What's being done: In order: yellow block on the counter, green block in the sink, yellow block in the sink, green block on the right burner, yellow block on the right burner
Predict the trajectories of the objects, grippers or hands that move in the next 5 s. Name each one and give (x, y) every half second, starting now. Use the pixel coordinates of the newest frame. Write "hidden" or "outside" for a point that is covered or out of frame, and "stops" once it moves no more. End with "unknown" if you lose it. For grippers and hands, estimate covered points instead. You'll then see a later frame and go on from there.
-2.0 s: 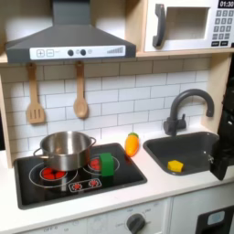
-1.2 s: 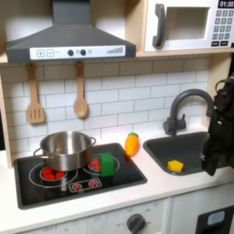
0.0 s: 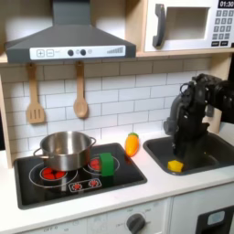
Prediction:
gripper: (187, 150) (182, 151) (179, 153) (178, 152) (174, 151) (173, 149) (172, 149) (172, 157) (174, 163) (177, 167) (175, 165)

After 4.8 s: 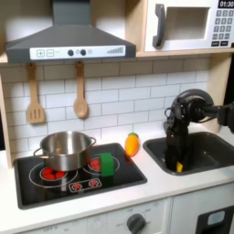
gripper: (176, 166) (175, 164) (176, 164) (178, 164) (179, 161) (178, 156) (180, 153) (176, 152) (174, 155) (176, 159) (177, 162)

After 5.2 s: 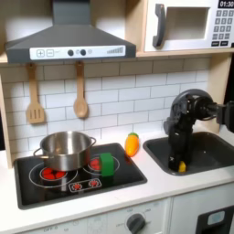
yellow block: (178, 169) (178, 169) (178, 169) (179, 167) (181, 159) (176, 151) (168, 147) (158, 144) (153, 148) (149, 152) (146, 155)
gripper: (178, 164) (176, 169) (175, 169) (177, 168) (179, 157) (174, 149) (166, 143) (155, 142) (146, 142) (145, 147) (145, 156)

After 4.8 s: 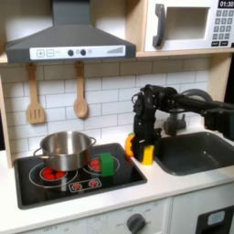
gripper: (145, 154) (146, 158) (146, 159) (145, 160) (147, 156) (149, 145) (144, 132) (132, 137) (120, 139) (114, 135) (109, 136)

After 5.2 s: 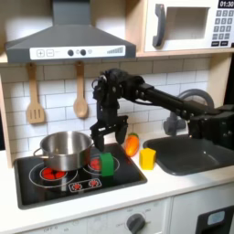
green block: (106, 165) (106, 165) (106, 165) (105, 165) (103, 166) (102, 167) (103, 165) (112, 158) (125, 150) (137, 142) (149, 138)
gripper: (108, 143) (100, 154) (101, 156) (101, 158) (100, 159) (101, 161) (103, 162) (106, 148) (121, 139) (136, 132) (150, 129)

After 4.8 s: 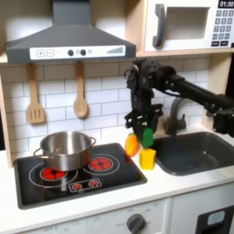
green block: (145, 137) (155, 140) (165, 143) (174, 146) (182, 149) (187, 151) (185, 153) (183, 157) (183, 161) stops
gripper: (145, 130) (156, 131) (167, 135) (175, 140) (184, 145) (188, 146) (185, 147) (183, 153) (183, 155) stops

